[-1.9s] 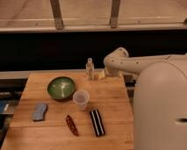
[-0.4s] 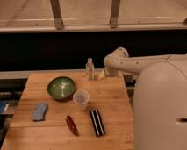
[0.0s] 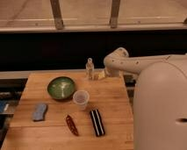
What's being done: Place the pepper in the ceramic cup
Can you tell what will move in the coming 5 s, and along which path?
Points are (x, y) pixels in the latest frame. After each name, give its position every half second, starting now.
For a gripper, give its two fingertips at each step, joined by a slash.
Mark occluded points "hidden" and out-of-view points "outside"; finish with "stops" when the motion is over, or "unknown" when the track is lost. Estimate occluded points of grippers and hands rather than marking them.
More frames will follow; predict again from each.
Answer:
robot gripper with yellow fingers: (98, 79)/(119, 77) (97, 81)/(118, 78) (91, 89)/(111, 84) (87, 98)/(108, 94) (83, 109)/(104, 105) (78, 116)/(98, 112) (72, 121)/(92, 115) (67, 126)/(85, 119) (65, 129)/(82, 120) (62, 129)/(79, 120) (61, 128)/(77, 119)

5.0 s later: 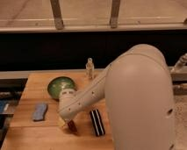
dark red pepper: (72, 125) (72, 125) (73, 125) (75, 124) (72, 121) (68, 109) (68, 98) (69, 87) (75, 89) (78, 91) (79, 92)
robot gripper with yellow fingers: (61, 128)/(77, 119) (63, 128)/(77, 120) (69, 124)/(74, 121) (70, 123)/(75, 119) (68, 119)/(73, 116) (65, 108)/(70, 105) (64, 98)/(70, 94) (63, 87)/(69, 84) (69, 87)/(75, 84) (73, 88)/(79, 85) (74, 89)/(80, 86)

